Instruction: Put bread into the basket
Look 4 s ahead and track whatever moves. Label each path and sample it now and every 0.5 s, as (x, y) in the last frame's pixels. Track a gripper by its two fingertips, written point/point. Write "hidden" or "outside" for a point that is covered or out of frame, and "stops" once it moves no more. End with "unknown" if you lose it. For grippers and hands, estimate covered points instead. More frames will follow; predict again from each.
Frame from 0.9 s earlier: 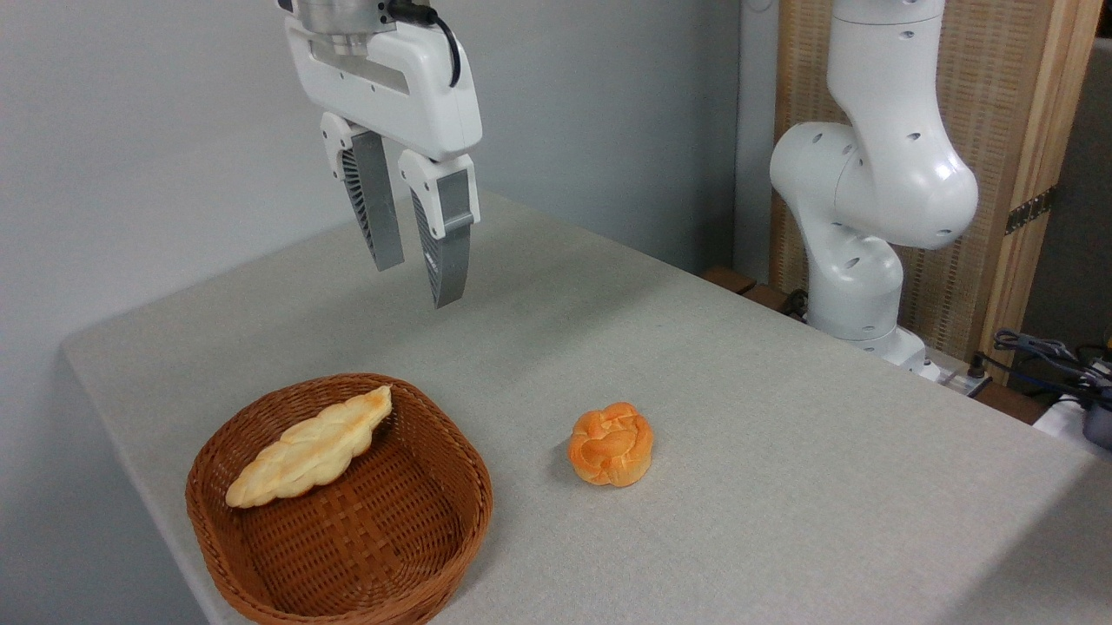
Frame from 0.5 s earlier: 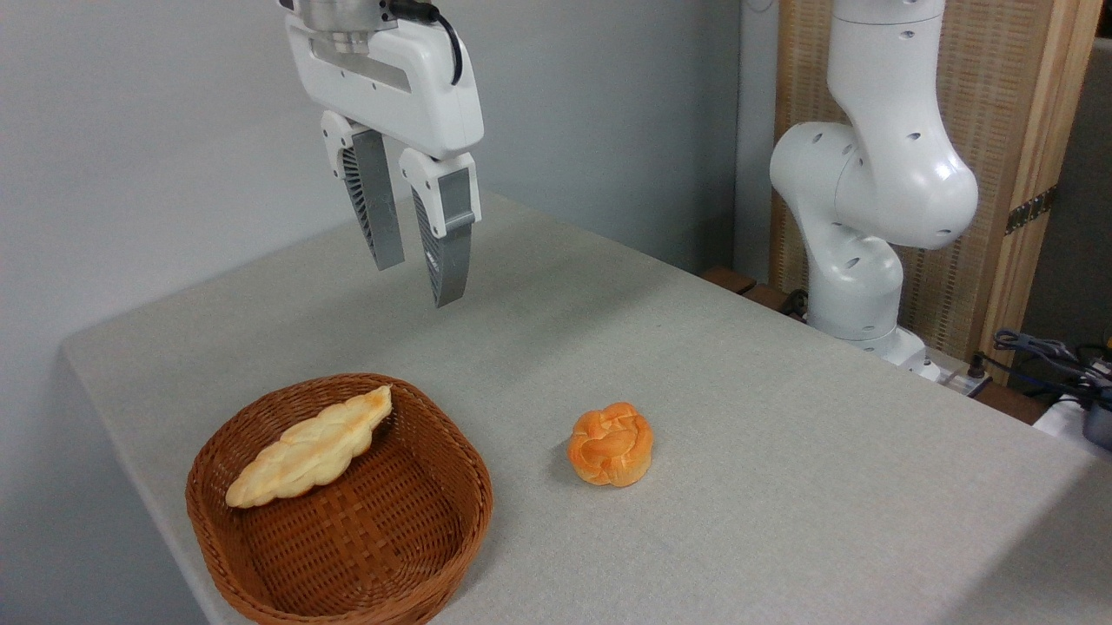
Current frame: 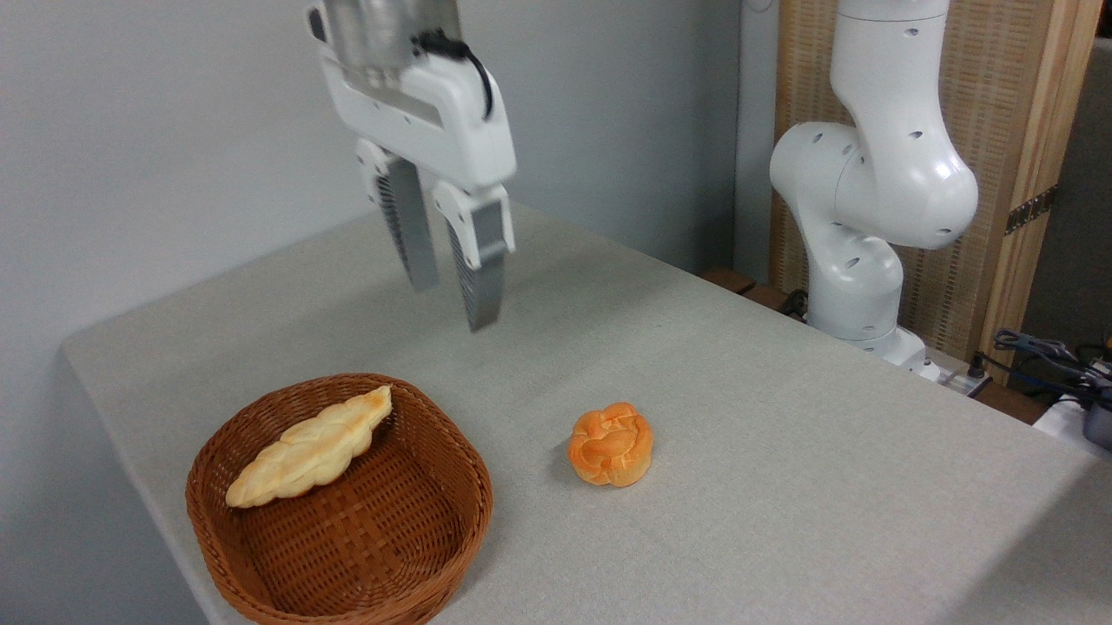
round orange bread roll: (610, 444) (610, 444) (610, 444) (611, 443) (577, 449) (491, 465) (405, 481) (370, 488) (374, 505)
white gripper with gray fingers: (483, 328)/(424, 290) (563, 418)/(521, 365) (632, 455)/(598, 411) (618, 457)/(597, 427) (576, 464)/(560, 440) (493, 477)/(472, 452) (409, 491)/(383, 464) (378, 499)/(344, 466) (393, 486)/(343, 442)

